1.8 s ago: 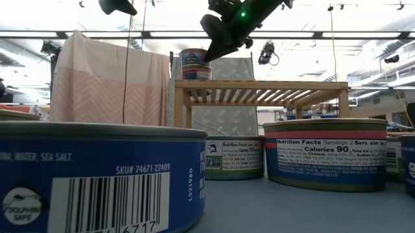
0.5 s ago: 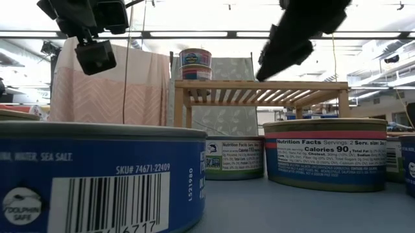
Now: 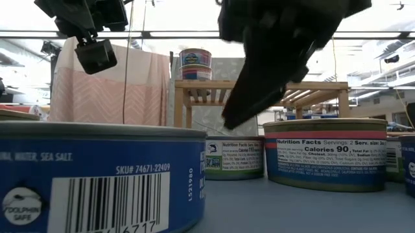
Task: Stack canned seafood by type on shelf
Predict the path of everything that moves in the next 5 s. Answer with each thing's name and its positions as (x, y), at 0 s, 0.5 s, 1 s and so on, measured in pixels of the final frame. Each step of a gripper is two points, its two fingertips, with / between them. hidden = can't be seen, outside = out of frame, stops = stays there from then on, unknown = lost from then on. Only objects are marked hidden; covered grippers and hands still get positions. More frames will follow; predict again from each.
green and white tuna can: (228, 158) (220, 151) (219, 151) (219, 151) (219, 151) (218, 151) (210, 150) (204, 149) stops
robot's left gripper: (104, 60)/(90, 28) (113, 67)/(102, 40) (141, 65)/(130, 46) (155, 63)/(148, 33) (148, 78)/(140, 51) (151, 80)/(143, 55) (142, 112)/(141, 86) (157, 114)/(166, 95) (164, 117)/(167, 112) (174, 118)/(175, 118) (180, 139)/(180, 139)
robot's right gripper: (226, 121)/(228, 129) (207, 136)/(217, 138) (195, 85)/(204, 95) (226, 121)/(235, 127) (225, 128)/(236, 134) (220, 131)/(231, 136) (210, 142)/(222, 148) (194, 124)/(206, 132) (189, 116)/(199, 124) (190, 115)/(201, 123) (202, 130)/(214, 138)

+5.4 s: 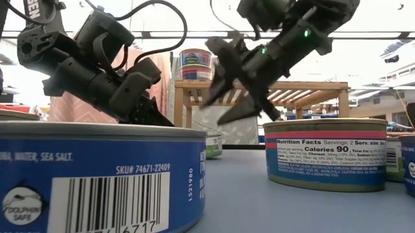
green and white tuna can: (204, 148) (204, 148) (203, 146) (201, 145) (200, 143) (191, 143) hidden hidden hidden (198, 148) (195, 143)
robot's left gripper: (176, 146)/(176, 146) (175, 148)/(175, 148) (171, 154)/(171, 154) (170, 155)/(170, 155) (170, 155)/(170, 155) (172, 150)/(172, 150) (166, 156)/(166, 156) (163, 160)/(163, 160) (180, 153)/(180, 153) (180, 104)/(180, 104) (177, 136)/(177, 136)
robot's right gripper: (200, 107)/(218, 122) (207, 113)/(226, 127) (204, 117)/(223, 131) (205, 122)/(224, 136) (196, 134)/(214, 150) (202, 140)/(202, 140) (194, 107)/(199, 113) (194, 105)/(210, 123) (200, 114)/(214, 129) stops

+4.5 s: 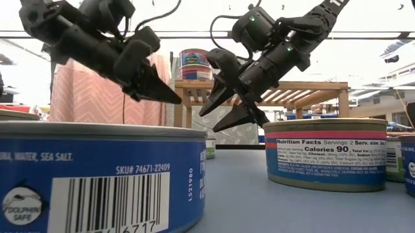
green and white tuna can: (198, 148) (195, 143) (192, 138) (193, 142) (193, 142) (193, 135) (195, 106) (208, 45) (209, 41) (203, 49) (212, 40)
robot's left gripper: (180, 104)/(180, 104) (177, 136)/(177, 136) (161, 150)/(161, 150) (163, 150)/(163, 150) (163, 152)/(163, 152) (165, 148)/(165, 148) (165, 102)/(165, 101) (160, 89)/(160, 89) (168, 77)/(168, 77) stops
robot's right gripper: (201, 114)/(214, 129) (201, 114)/(214, 129) (200, 114)/(214, 129) (195, 116)/(217, 139) (179, 128)/(199, 155) (186, 131)/(194, 142) (197, 104)/(204, 114) (207, 37)/(212, 45) (226, 34)/(229, 30) (204, 52)/(204, 46) (217, 35)/(219, 30)

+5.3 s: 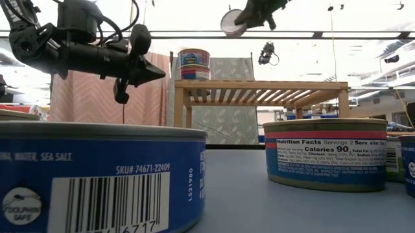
green and white tuna can: (234, 23) (219, 40) (206, 51) (203, 57) (200, 62) (200, 66) (200, 66) (199, 66) hidden hidden hidden
robot's left gripper: (166, 74)/(166, 74) (160, 45)/(160, 45) (174, 36)/(174, 36) (187, 22)/(187, 21) (186, 23)/(186, 23) stops
robot's right gripper: (233, 20)/(237, 25) (219, 34)/(221, 41) (205, 45)/(207, 53) (204, 48)/(206, 56) (199, 51)/(201, 58) (198, 56)/(200, 64) (198, 50)/(202, 68) (199, 53)/(202, 68) (198, 52)/(201, 68) (198, 51)/(200, 68) (199, 55)/(202, 71)

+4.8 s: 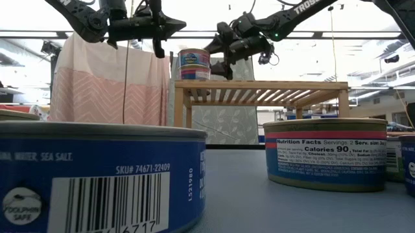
robot's left gripper: (186, 24)/(186, 24) (187, 27)/(187, 27) (187, 29)/(187, 28) (187, 29)/(187, 29) (188, 30)/(188, 30) (174, 13)/(174, 13) (154, 4)/(154, 4) (147, 18)/(147, 18) (147, 18)/(147, 18) (146, 21)/(146, 21) (126, 45)/(126, 45)
robot's right gripper: (198, 52)/(201, 69) (201, 55)/(204, 70) (204, 61)/(208, 73) (208, 55)/(212, 66) (214, 62)/(220, 70) (246, 26)/(244, 39) (293, 53)/(291, 58) (356, 111)/(355, 111) (334, 140)/(334, 140) (235, 95)/(235, 95) (302, 99)/(302, 99)

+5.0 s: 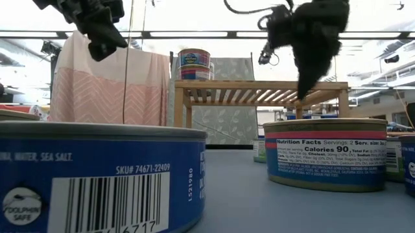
green and white tuna can: (276, 151) (256, 151) (234, 150) (230, 150) (222, 150) (203, 149) (200, 149) (200, 149) (200, 148) (198, 146) (198, 145)
robot's left gripper: (126, 45)/(126, 45) (130, 45)/(130, 45) (145, 42)/(145, 42) (174, 38)/(174, 38) (178, 43)/(178, 43) (174, 61)/(174, 61) (176, 103)/(176, 103) (181, 128)/(181, 128) (173, 141)/(173, 141) (170, 146)/(170, 146) (168, 148)/(168, 148)
robot's right gripper: (302, 99)/(302, 99) (304, 141)/(304, 141) (209, 79)/(209, 79) (239, 111)/(239, 111) (258, 148)/(258, 148) (219, 117)/(219, 117) (216, 109)/(216, 109) (215, 108)/(215, 108) (222, 121)/(225, 124) (213, 109)/(235, 137) (204, 118)/(225, 145)

